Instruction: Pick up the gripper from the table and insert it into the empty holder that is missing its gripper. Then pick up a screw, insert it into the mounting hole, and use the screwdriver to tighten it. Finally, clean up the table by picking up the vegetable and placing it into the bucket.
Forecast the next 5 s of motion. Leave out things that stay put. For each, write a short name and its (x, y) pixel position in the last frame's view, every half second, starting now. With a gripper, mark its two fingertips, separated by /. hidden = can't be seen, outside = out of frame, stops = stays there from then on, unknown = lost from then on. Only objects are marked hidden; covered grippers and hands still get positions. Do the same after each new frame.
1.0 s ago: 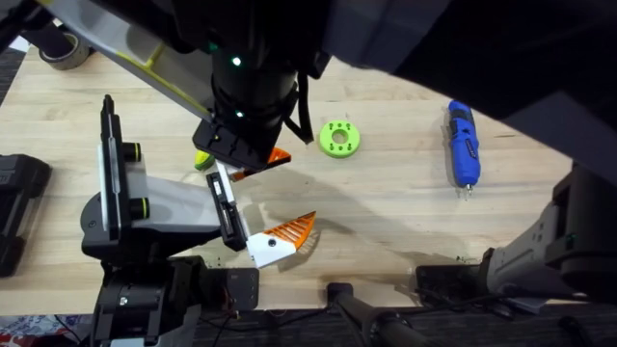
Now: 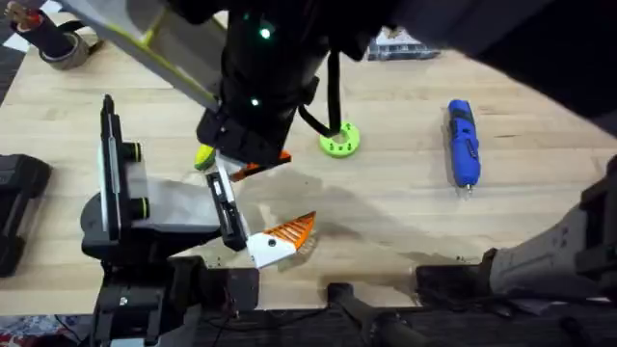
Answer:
robot's right gripper: (243, 145)/(243, 145) (242, 153)/(242, 153) (245, 154)/(245, 154) (245, 157)/(245, 157) (243, 156)/(243, 156) (245, 158)/(245, 158) (245, 157)/(245, 157) (246, 158)/(246, 158) (245, 161)/(245, 161) (244, 165)/(246, 158) (239, 184)/(255, 125)

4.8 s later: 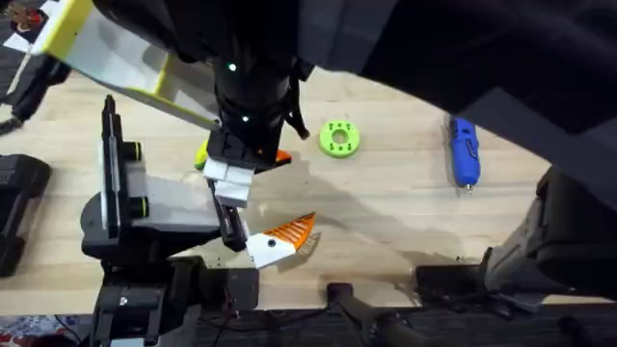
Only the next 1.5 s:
robot's right gripper: (241, 186)/(256, 128) (235, 169)/(254, 108) (256, 165)/(270, 98) (321, 150)/(349, 101)

